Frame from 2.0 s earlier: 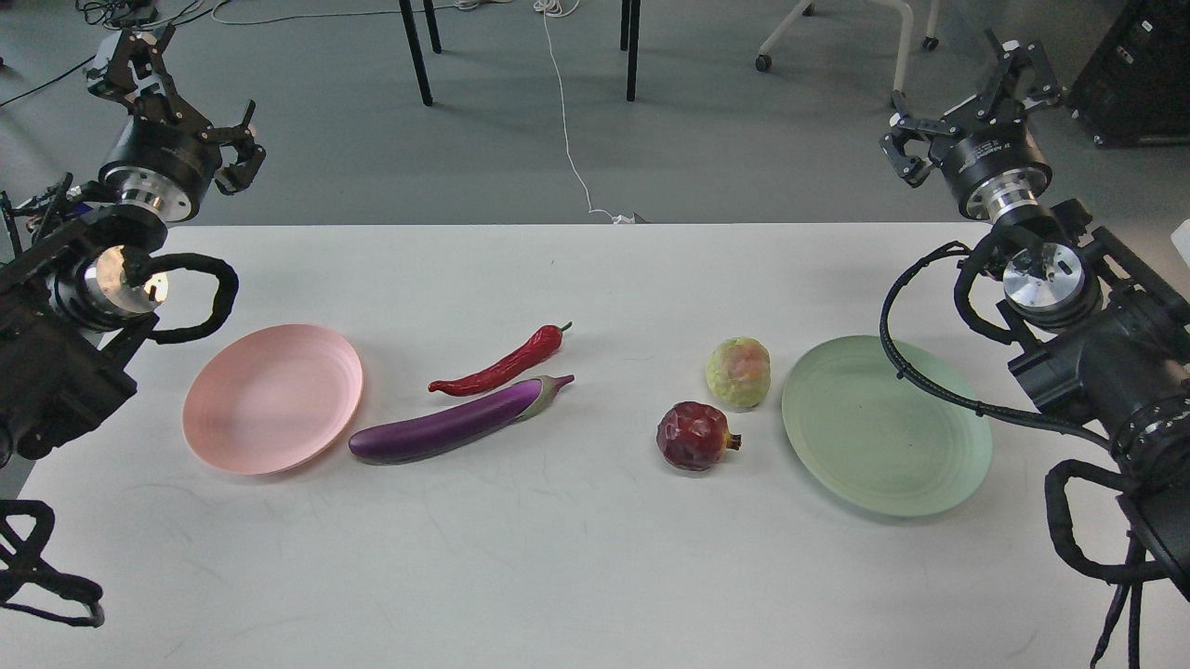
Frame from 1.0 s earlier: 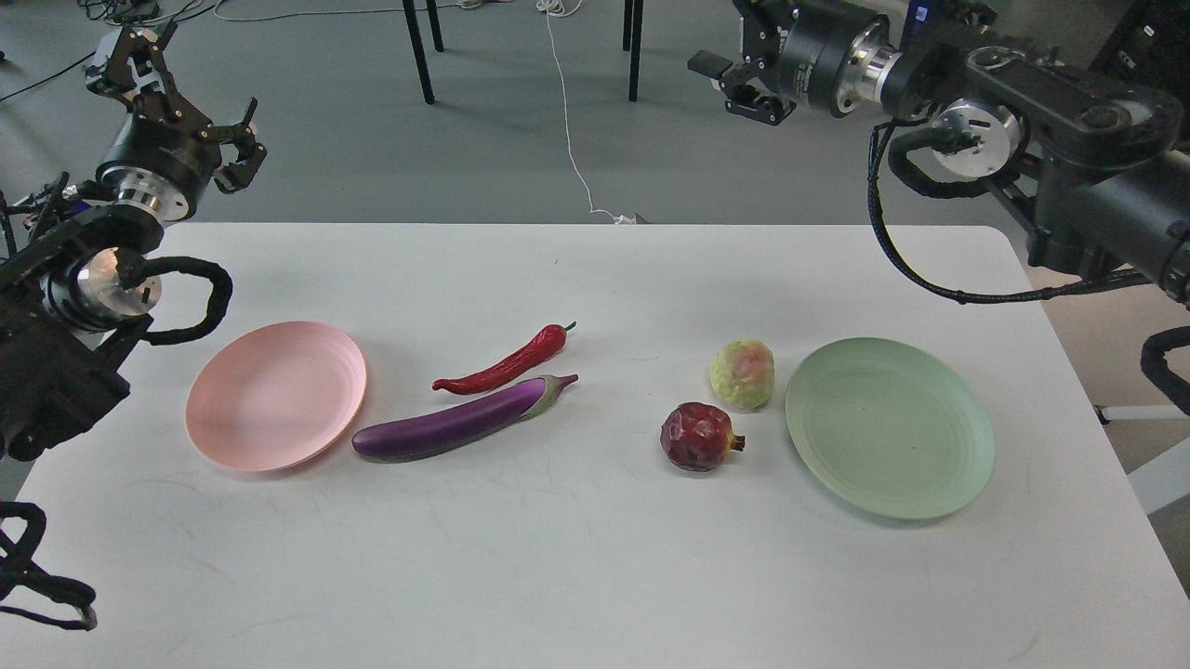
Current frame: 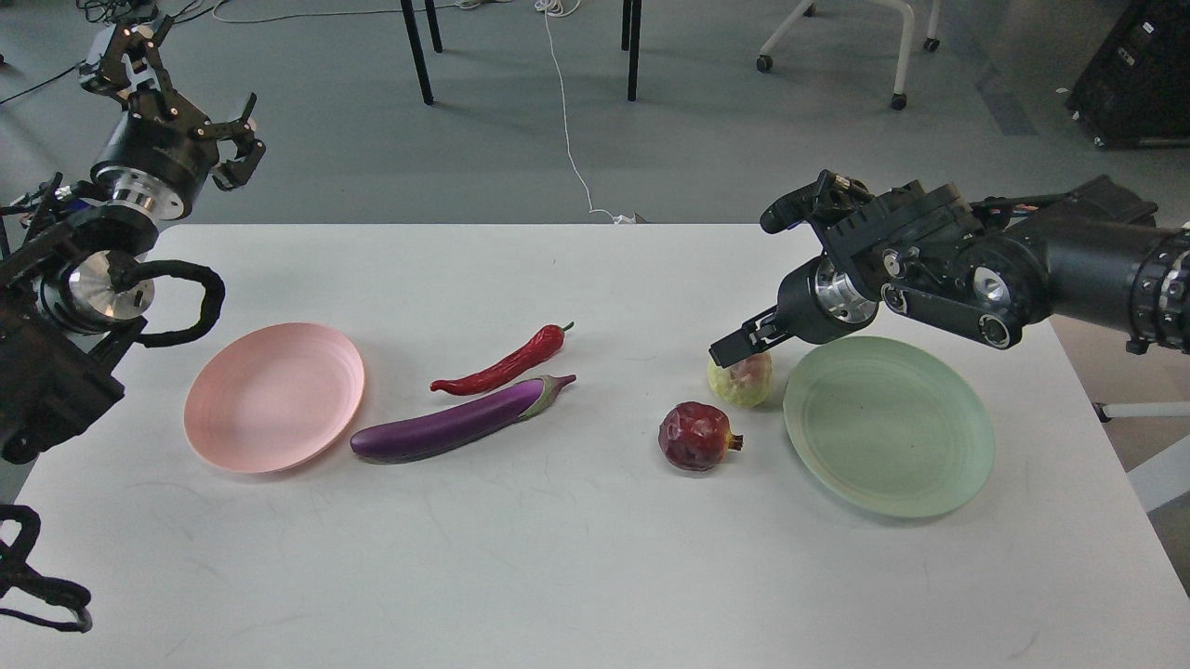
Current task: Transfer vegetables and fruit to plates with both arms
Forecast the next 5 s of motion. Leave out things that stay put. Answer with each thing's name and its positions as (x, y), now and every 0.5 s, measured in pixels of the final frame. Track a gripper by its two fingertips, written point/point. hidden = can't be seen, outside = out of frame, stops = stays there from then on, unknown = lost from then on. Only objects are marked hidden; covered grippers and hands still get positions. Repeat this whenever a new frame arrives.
yellow-green fruit: (738, 372) (782, 365) (843, 357) (901, 389) (908, 398) stops
dark red pomegranate: (695, 435) (695, 435) (695, 435) (695, 435) (695, 435) (694, 435) (692, 436) (737, 394) (900, 455) (907, 475) (907, 476)
robot's left gripper: (169, 25)/(250, 93) (172, 42)/(251, 109) (174, 42)/(252, 108) (177, 43)/(254, 110) (164, 38)/(244, 106) (154, 38)/(234, 105) (139, 41)/(220, 109) (133, 47)/(214, 115) (136, 51)/(216, 119) (139, 51)/(219, 119) (190, 1)/(262, 82)
robot's right gripper: (717, 358)/(769, 331) (717, 374)/(747, 358) (776, 296)/(806, 284) (878, 390)/(924, 370) (862, 358)/(922, 333) (691, 401)/(743, 378) (670, 435)/(705, 414) (680, 381)/(700, 369) (876, 444)/(902, 428) (877, 455)/(930, 424) (849, 94)/(883, 143)

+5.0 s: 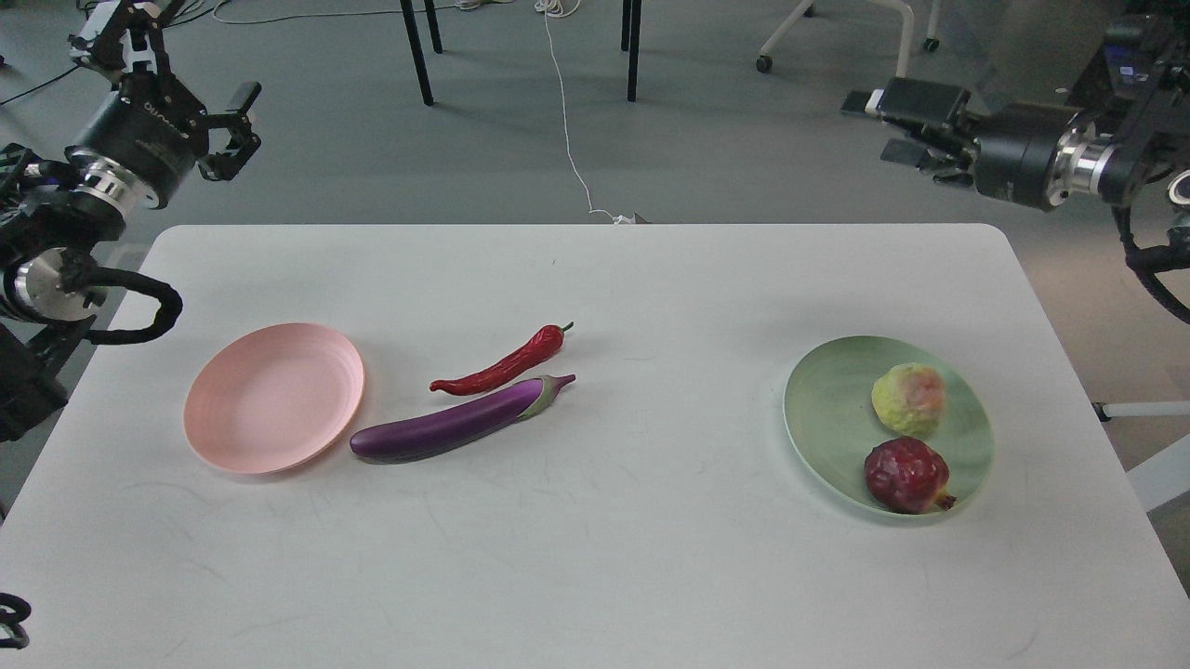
purple eggplant: (457, 424) (457, 424) (457, 424) (457, 424) (457, 424) (409, 404) (305, 361) (253, 379) (256, 390) stops
robot's left gripper: (196, 1)/(267, 82) (440, 95)/(426, 151) (569, 375)/(532, 322) (497, 439)/(473, 387) (489, 447)/(471, 411) (485, 430)/(480, 419) (357, 334)/(349, 325) (288, 381)/(252, 358) (326, 353)/(284, 324) (526, 373)/(503, 341) (514, 401)/(493, 374)
robot's right gripper: (851, 85)/(884, 136) outside/(895, 58) outside/(947, 59) (1016, 57)/(926, 111) (1010, 81)/(923, 133) (1004, 82)/(918, 134) (1003, 80)/(916, 133) (1006, 82)/(919, 134) (1003, 107)/(919, 158) (1019, 112)/(934, 162) (1015, 102)/(929, 153)

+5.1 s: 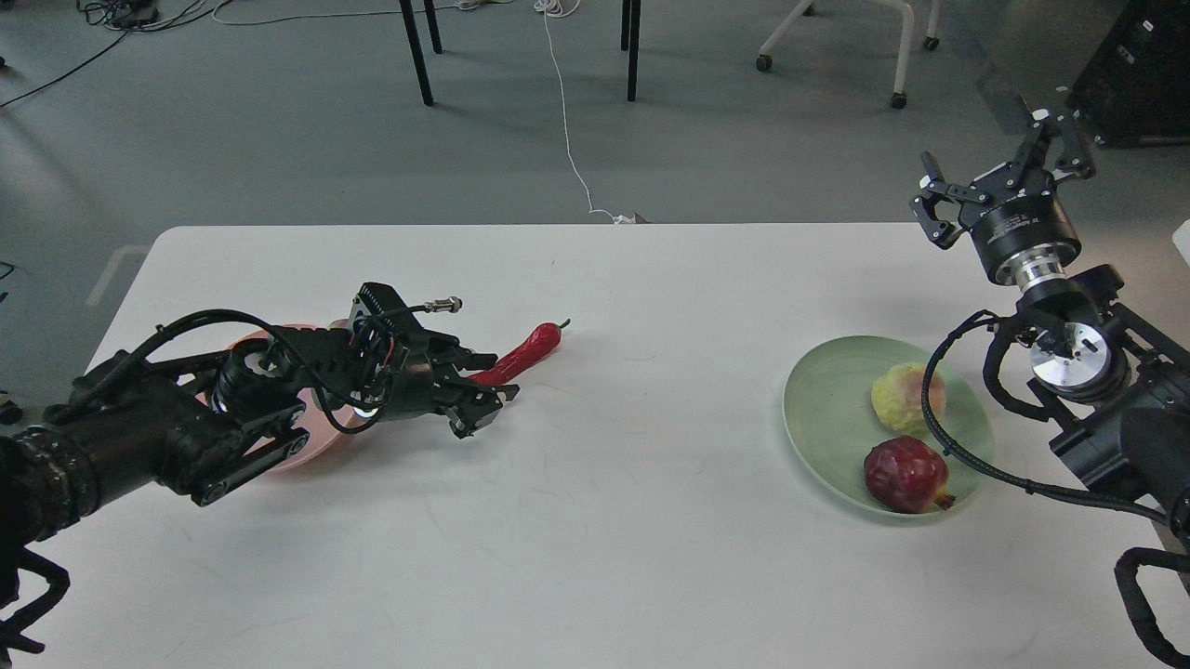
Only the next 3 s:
red chili pepper: (504, 366) (465, 358) (411, 347) (355, 347) (298, 390) (303, 420) (303, 420)
robot's left gripper: (512, 398)/(491, 372) (502, 388)/(491, 377) (489, 367)/(485, 362) (320, 377)/(313, 370) (291, 428)/(256, 397) (297, 242)/(244, 238) outside/(239, 59)
robot's right gripper: (1016, 100)/(930, 151) (1019, 101)/(933, 152) (1018, 101)/(932, 153) (1034, 97)/(947, 149) (1035, 90)/(947, 143) (1047, 65)/(956, 120) (1066, 40)/(970, 95)

